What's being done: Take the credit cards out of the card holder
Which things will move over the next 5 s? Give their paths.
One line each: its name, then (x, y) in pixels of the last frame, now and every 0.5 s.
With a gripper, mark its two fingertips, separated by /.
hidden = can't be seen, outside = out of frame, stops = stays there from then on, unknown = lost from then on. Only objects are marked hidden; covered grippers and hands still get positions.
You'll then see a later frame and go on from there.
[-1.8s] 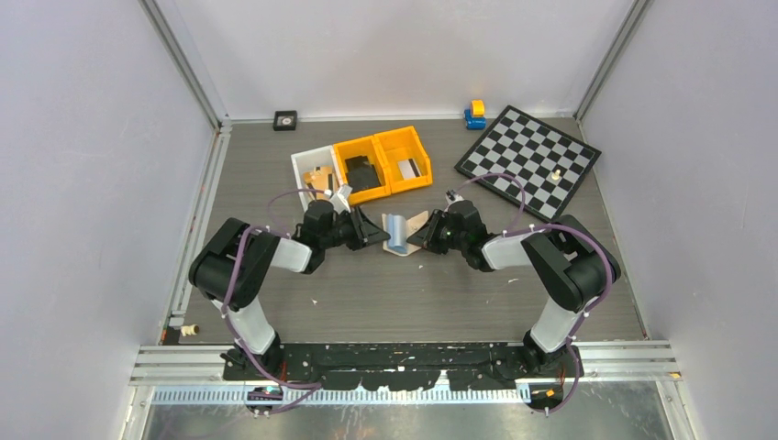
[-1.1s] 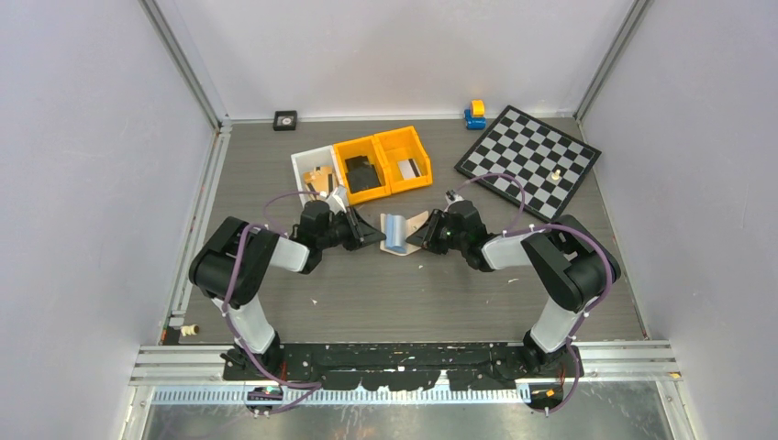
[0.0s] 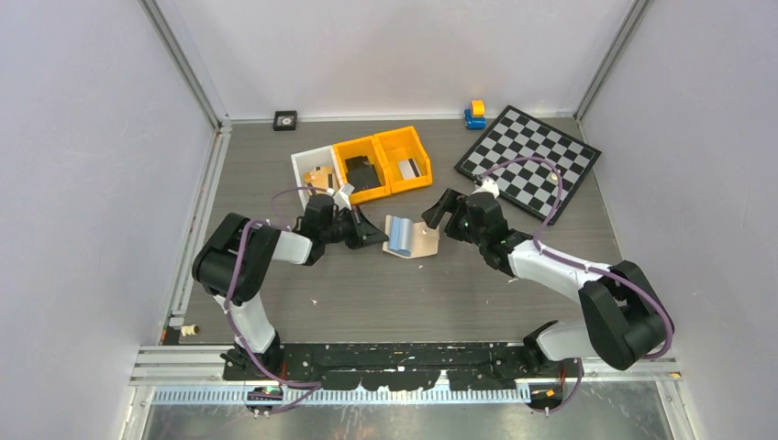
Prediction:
robot's right gripper: (424, 215)/(449, 224) (428, 190)/(454, 202) (434, 209)/(460, 221) (414, 214)/(434, 228) (400, 226)/(424, 237) (395, 231)/(417, 240) stops

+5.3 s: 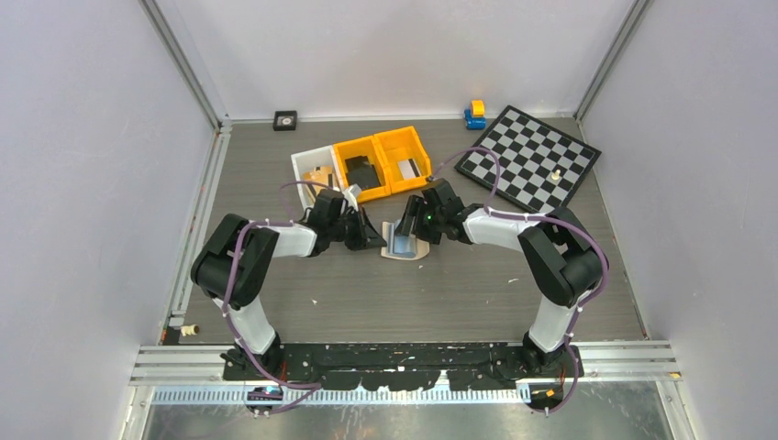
robot's right gripper: (397, 233)/(415, 238) (393, 232)/(414, 238) (390, 230)/(414, 237) (392, 230)/(414, 236) (392, 233)/(414, 236) (402, 232)/(416, 231) (419, 231)/(442, 228) (431, 222)/(453, 220) (401, 233)/(416, 231) (415, 231)/(417, 232) (413, 231)/(414, 231)

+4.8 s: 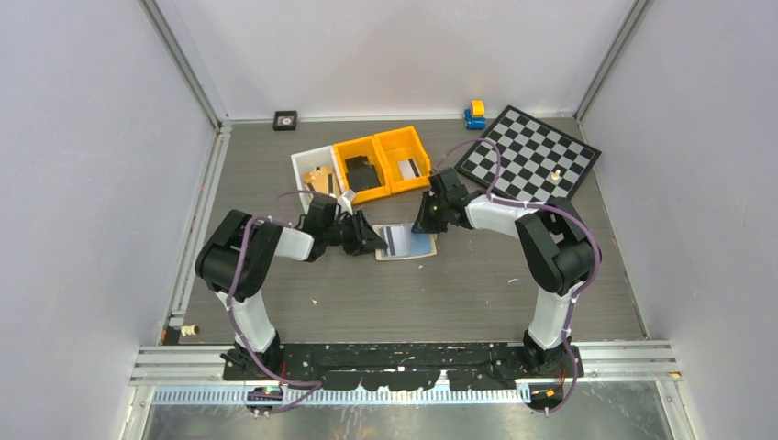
beige card holder with blue sleeves: (405, 241) (405, 238) (404, 238) (404, 238) (404, 238) (401, 238) (394, 237) (385, 235) (385, 224) (385, 214) (385, 208)
white credit card: hidden hidden hidden hidden hidden hidden hidden (393, 238) (398, 224) (400, 213) (399, 206)
robot's left gripper: (383, 248)/(387, 245) (388, 241)/(392, 238) (388, 240)/(389, 239) (387, 240)/(388, 239) (387, 240)/(388, 239) (386, 239)/(387, 239) (376, 239)/(377, 239) (369, 238)/(371, 238) (365, 226)/(366, 225) (370, 215)/(370, 214) (369, 214)/(369, 214)
robot's right gripper: (413, 231)/(414, 231) (413, 231)/(414, 231) (416, 236)/(418, 236) (402, 235)/(407, 237) (397, 243)/(404, 244) (397, 242)/(407, 243) (410, 232)/(419, 233) (416, 221)/(440, 228) (401, 214)/(420, 222) (400, 217)/(418, 226) (404, 215)/(409, 218)

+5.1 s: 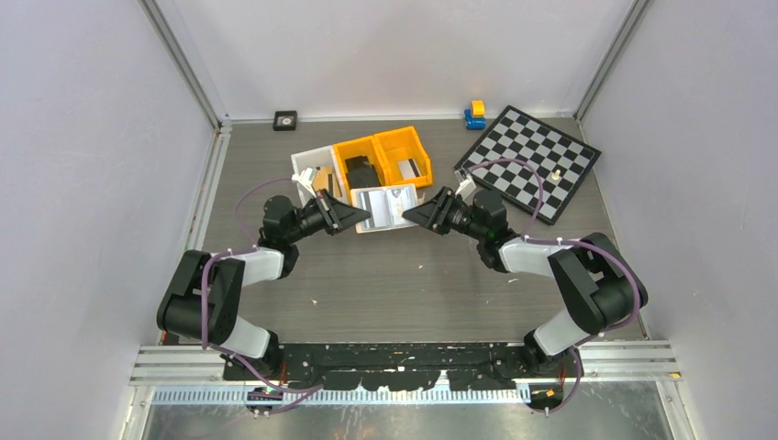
beige card holder with blue sleeves: (385, 208) (385, 209) (395, 213) (393, 214) (389, 215) (386, 216) (384, 217) stops
white credit card: (399, 205) (399, 207) (407, 210) (405, 211) (400, 212) (396, 212) (394, 214) stops
robot's left gripper: (369, 214)/(369, 214) (368, 217)/(368, 216) (344, 221)/(356, 215) (365, 227)/(371, 224) (378, 228)/(383, 227) (382, 225)/(385, 223) stops
robot's right gripper: (404, 214)/(408, 217) (405, 212)/(405, 212) (411, 215)/(411, 216) (411, 216)/(411, 216) (404, 218)/(404, 218) (398, 220)/(399, 220) stops

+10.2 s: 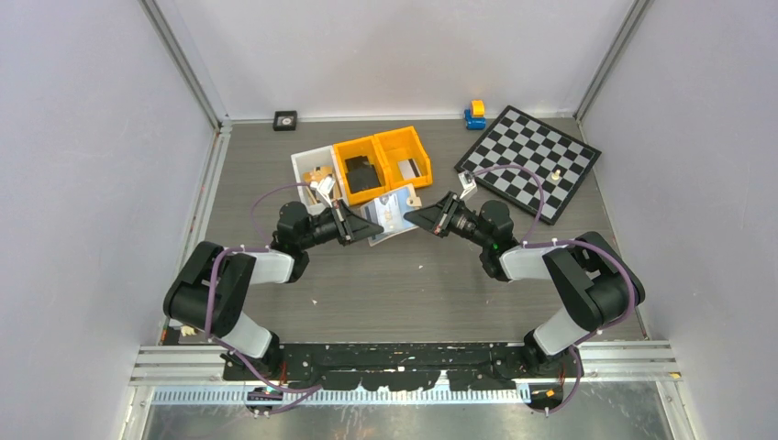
beige card holder with blue sleeves: (391, 214) (392, 220) (391, 218) (390, 217) (389, 217) (389, 216) (390, 215) (398, 214) (410, 216) (424, 216) (439, 214)
white credit card: (389, 214) (388, 220) (388, 216) (387, 214) (386, 214) (385, 214) (384, 214) (381, 214) (377, 217) (381, 203) (395, 167)
robot's left gripper: (382, 227)/(382, 227) (380, 233)/(381, 232) (381, 229)/(381, 229) (381, 226)/(381, 226) (380, 226)/(381, 225) (378, 225)/(378, 225) (375, 225)/(375, 225) (373, 227)/(373, 227) (369, 229)/(369, 228) (365, 222)/(365, 222) (389, 179)/(389, 179)
robot's right gripper: (407, 214)/(407, 214) (408, 219)/(408, 219) (407, 217)/(407, 217) (404, 216)/(405, 216) (403, 216)/(403, 216) (403, 216)/(403, 216) (404, 215)/(404, 215) (408, 212)/(408, 212) (416, 213)/(416, 213) (438, 212)/(439, 212) (450, 214)/(450, 215)

